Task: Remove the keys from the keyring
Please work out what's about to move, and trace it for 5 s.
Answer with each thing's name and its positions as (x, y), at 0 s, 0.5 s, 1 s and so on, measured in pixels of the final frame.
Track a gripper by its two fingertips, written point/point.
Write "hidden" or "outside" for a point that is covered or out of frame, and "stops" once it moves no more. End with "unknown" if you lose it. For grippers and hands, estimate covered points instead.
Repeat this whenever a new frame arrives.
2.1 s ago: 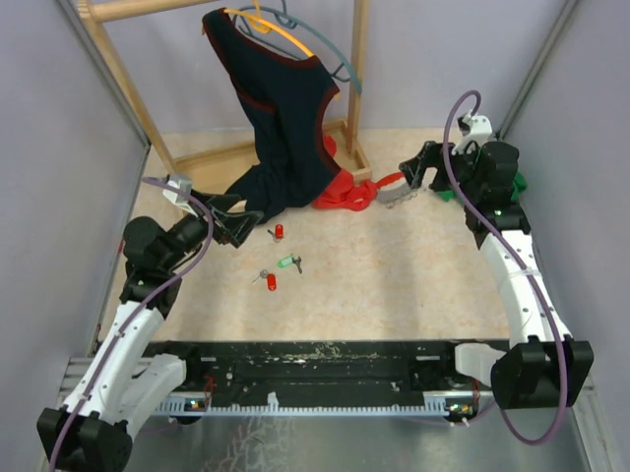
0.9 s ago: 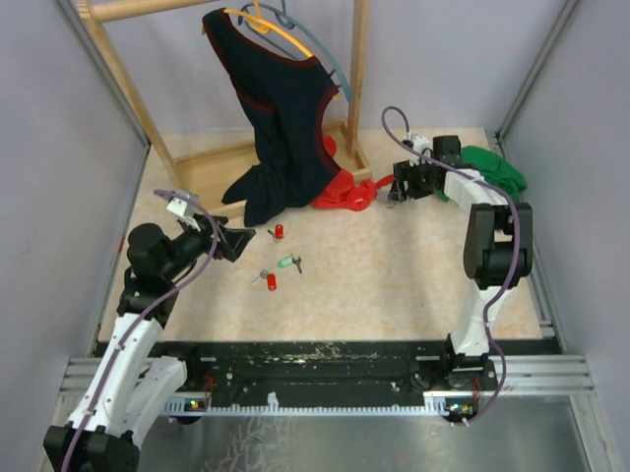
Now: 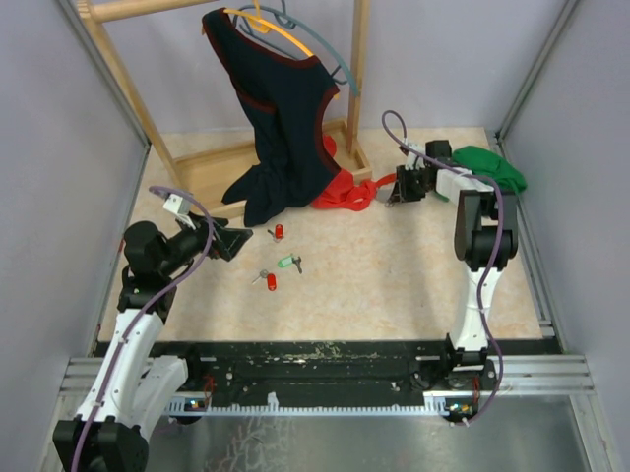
large metal keyring with red handle: (394, 190) (387, 200) (381, 214) (375, 234) (364, 241) (358, 246) (355, 243) (347, 240) (329, 237) (325, 243) (323, 252)
key with blue tag: hidden hidden (387, 226) hidden (385, 232) hidden (370, 243) (365, 248) hidden hidden hidden
robot's left gripper: (229, 221)/(250, 230) (241, 229)/(257, 241) (308, 261)/(318, 290) (336, 254)/(351, 285) (346, 239)/(368, 264) (345, 240)/(354, 249) (347, 241)/(353, 247) (344, 244)/(344, 244) (325, 236)/(325, 236) (324, 256)/(324, 256) (322, 261)/(322, 261)
robot's right gripper: (389, 202)/(392, 202) (391, 195)/(391, 195) (390, 192)/(391, 192) (379, 217)/(379, 217) (369, 220)/(369, 220) (367, 222)/(367, 222) (365, 224)/(365, 224) (365, 228)/(367, 224) (365, 242)/(371, 225) (355, 266)/(358, 243) (351, 283)/(346, 254)

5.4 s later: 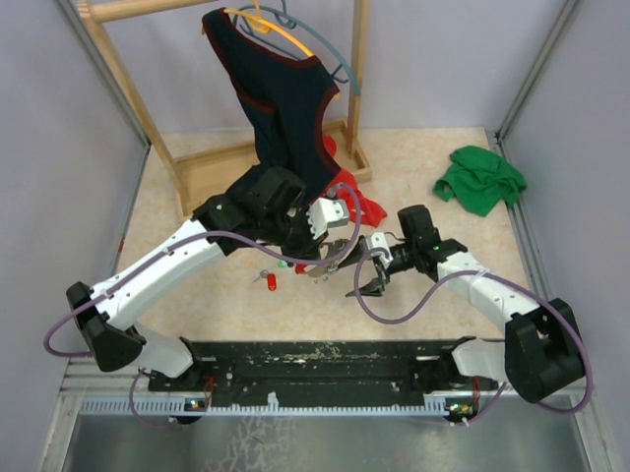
large metal keyring with red handle: (321, 258) (320, 254) (319, 251) (318, 251) (315, 251) (322, 258) (339, 269) (347, 274) (353, 282) (359, 280) (364, 279)
key with blue tag: hidden (337, 266) (337, 262) (337, 263) (339, 256) (346, 255) (351, 256) hidden hidden hidden hidden
robot's left gripper: (320, 258)/(320, 258) (319, 252)/(319, 252) (319, 249)/(319, 249) (318, 249)/(318, 249) (312, 248)/(312, 248) (316, 262)/(316, 262) (315, 258)/(322, 268) (306, 261)/(314, 276) (324, 259)/(328, 271) (345, 259)/(346, 266) (351, 263)/(351, 268)
robot's right gripper: (344, 294)/(337, 268) (336, 279)/(332, 258) (332, 274)/(330, 261) (332, 268)/(332, 267) (336, 258)/(336, 257) (351, 256)/(351, 255) (354, 259)/(354, 258) (361, 262)/(361, 261) (370, 260)/(370, 259) (367, 255)/(367, 254) (364, 258)/(363, 258)

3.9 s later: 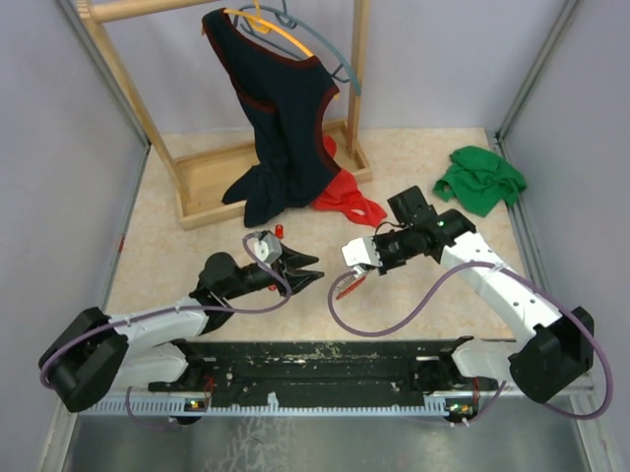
large metal keyring with red handle: (351, 282) (357, 281) (363, 279) (363, 279) (355, 281) (355, 281) (355, 280) (357, 274) stops
robot's left gripper: (319, 260)/(324, 273) (342, 257)/(345, 267) (350, 262)/(351, 267) (344, 266)/(345, 271) (349, 271)/(351, 278) (346, 264)/(349, 274) (344, 266)/(346, 276) (345, 265)/(347, 272) (346, 257)/(349, 270) (353, 253)/(355, 261) (358, 257)/(358, 258)

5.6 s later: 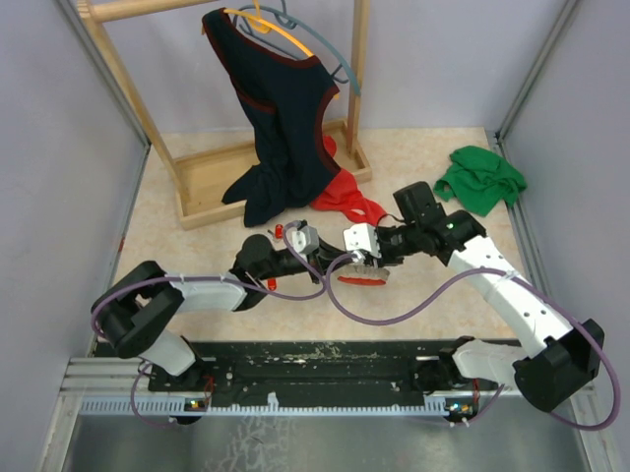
large metal keyring with red handle: (363, 274) (357, 273) (353, 273) (351, 269) (352, 263) (356, 268) (354, 269) (355, 270) (353, 271) (350, 273) (346, 275)
key with blue tag: hidden (359, 254) (357, 254) (350, 252) (351, 250) (356, 251) hidden hidden hidden hidden (348, 248)
robot's left gripper: (356, 257)/(356, 257) (350, 256)/(350, 256) (347, 255)/(347, 255) (345, 252)/(345, 252) (330, 243)/(333, 257) (346, 241)/(349, 257) (358, 242)/(360, 251) (361, 248)/(361, 248) (351, 249)/(351, 249) (345, 250)/(345, 250) (344, 250)/(344, 250)
robot's right gripper: (364, 261)/(362, 252) (367, 255)/(366, 239) (356, 256)/(355, 247) (356, 255)/(356, 254) (360, 251)/(360, 250) (366, 251)/(366, 250) (366, 250)/(366, 249) (366, 250)/(366, 249) (370, 246)/(370, 224) (355, 253)/(353, 236) (352, 250)/(350, 241)

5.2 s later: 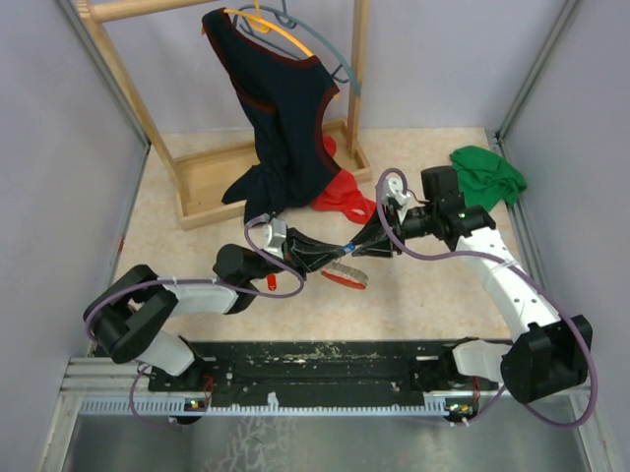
robot's left gripper: (345, 251)/(345, 251) (345, 251)/(345, 251) (346, 253)/(346, 253) (346, 249)/(347, 258) (337, 244)/(342, 267) (327, 241)/(332, 264) (347, 244)/(350, 263) (355, 251)/(357, 258) (358, 257)/(358, 257) (348, 262)/(348, 262) (347, 259)/(347, 259)
robot's right gripper: (351, 252)/(350, 244) (350, 251)/(348, 245) (349, 248)/(349, 247) (349, 250)/(349, 250) (350, 253)/(350, 252) (352, 251)/(352, 250) (354, 248)/(354, 247) (355, 252)/(355, 251) (355, 255)/(355, 250) (361, 252)/(360, 234) (356, 266)/(352, 250)

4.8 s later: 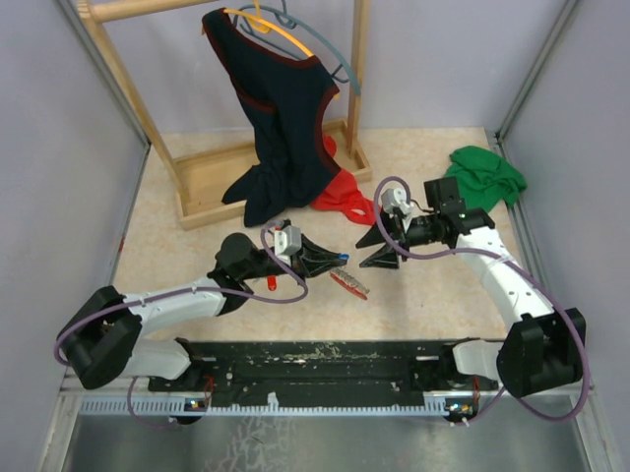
large metal keyring with red handle: (348, 283) (349, 281) (349, 284) (349, 284) (347, 286) (347, 282) (343, 280) (340, 281) (338, 281) (337, 278) (337, 275)
key with blue tag: (343, 257) (343, 255) (343, 256) (340, 258) (334, 264) (330, 263) (325, 257) (331, 251) (337, 244) stops
robot's left gripper: (346, 260)/(346, 260) (348, 259)/(348, 259) (349, 259)/(349, 259) (346, 260)/(346, 260) (339, 268)/(339, 268) (332, 264)/(332, 264) (330, 260)/(330, 260) (334, 257)/(334, 257) (342, 248)/(342, 248) (341, 249)/(341, 249) (341, 253)/(341, 253)
robot's right gripper: (359, 263)/(356, 247) (347, 269)/(344, 258) (343, 268)/(341, 263) (342, 267)/(342, 266) (342, 268)/(341, 267) (342, 264)/(342, 264) (340, 262)/(339, 262) (339, 266)/(339, 265) (336, 265)/(336, 265) (338, 270)/(336, 261) (348, 263)/(345, 248)

